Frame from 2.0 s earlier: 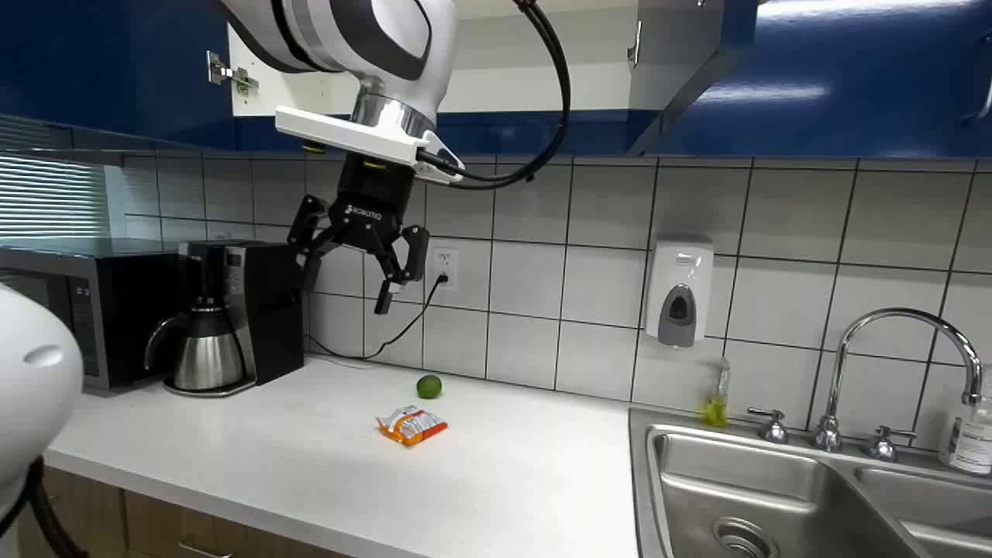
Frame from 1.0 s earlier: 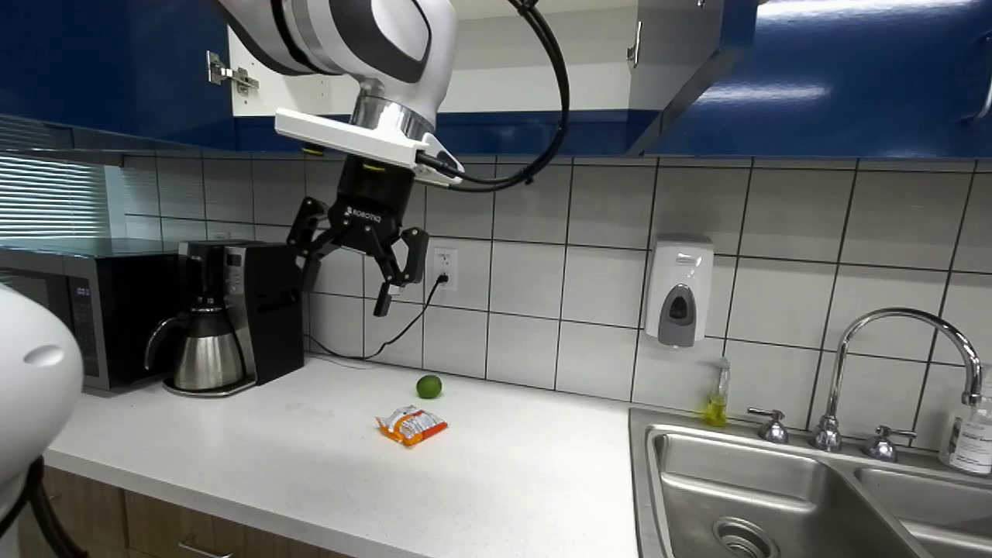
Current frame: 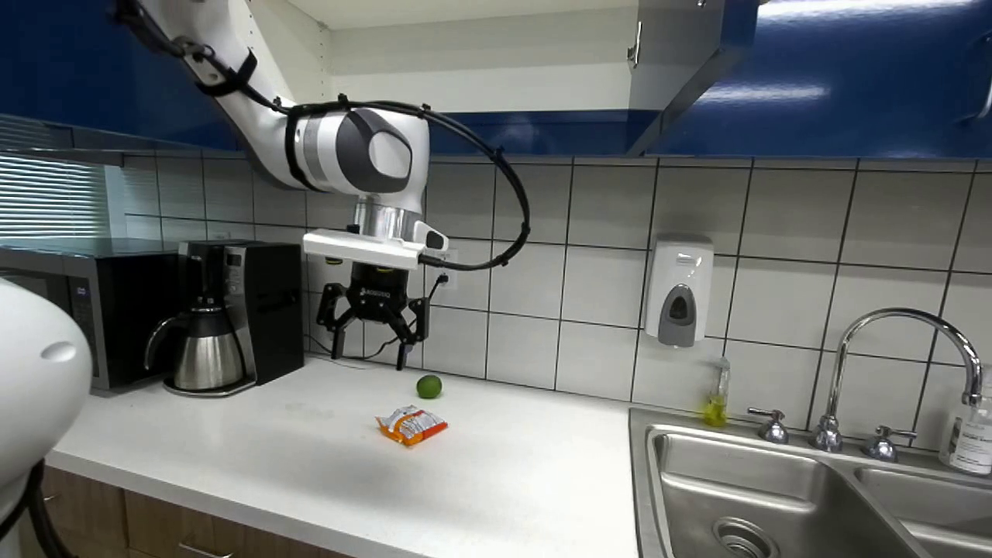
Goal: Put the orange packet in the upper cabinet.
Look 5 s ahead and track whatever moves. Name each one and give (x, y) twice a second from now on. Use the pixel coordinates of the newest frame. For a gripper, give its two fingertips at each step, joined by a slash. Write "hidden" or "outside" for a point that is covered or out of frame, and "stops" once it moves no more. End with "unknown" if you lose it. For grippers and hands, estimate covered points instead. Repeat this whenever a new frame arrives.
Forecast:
gripper: (399, 368)/(339, 359) (411, 393)/(357, 389) (427, 406)/(377, 405) (433, 417)/(386, 417) (434, 414)/(390, 416) (431, 415)/(388, 418) (432, 421)/(391, 424) (423, 427)/(405, 428) (416, 426)/(415, 426) (419, 426)/(418, 427) (425, 421)/(424, 421)

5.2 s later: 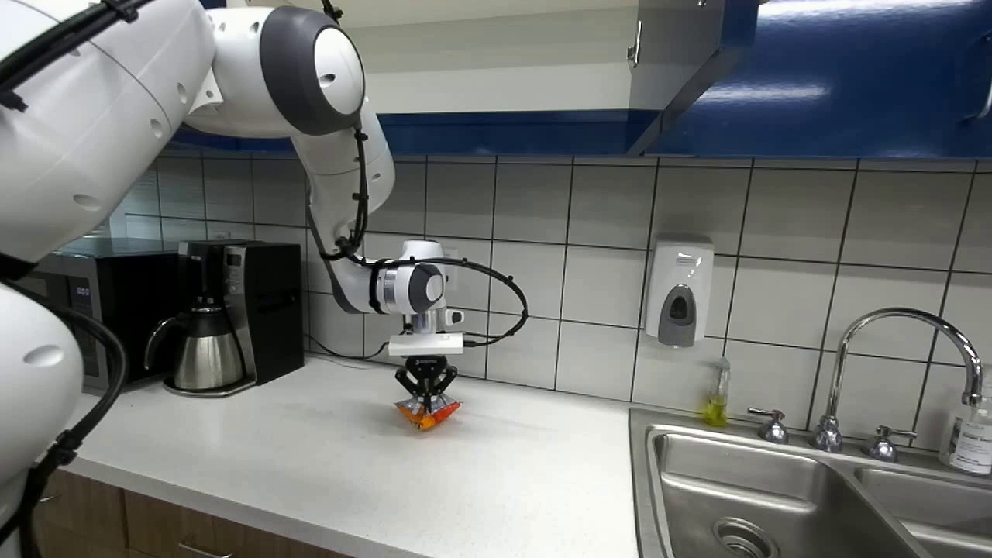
orange snack packet: (426, 412) (429, 390) (419, 383) (388, 373) (358, 362) (343, 321) (332, 274) (324, 219) (323, 157) (332, 112) (362, 91)
gripper: (427, 412)/(427, 412) (431, 390)/(430, 390) (419, 384)/(419, 384) (393, 374)/(392, 374) (356, 362)/(355, 362) (334, 333)/(334, 333) (326, 279)/(326, 279) (318, 213)/(317, 213) (321, 150)/(321, 150) (331, 102)/(330, 102) (359, 70)/(358, 70)

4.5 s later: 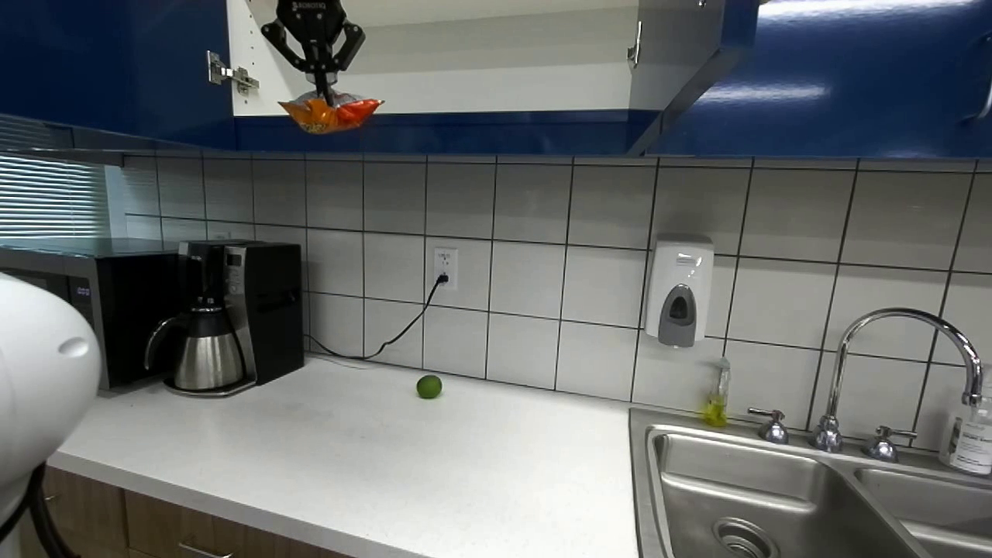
orange snack packet: (330, 113) (360, 92) (389, 71) (419, 85) (449, 99) (469, 110) stops
gripper: (329, 105)/(329, 105) (357, 72)/(357, 72) (392, 65)/(391, 65) (434, 79)/(434, 79) (464, 96)/(464, 96) (482, 107)/(474, 111) (496, 90)/(466, 107) (496, 72)/(457, 94) (478, 38)/(438, 61) (451, 36)/(407, 56) (412, 74)/(362, 87)

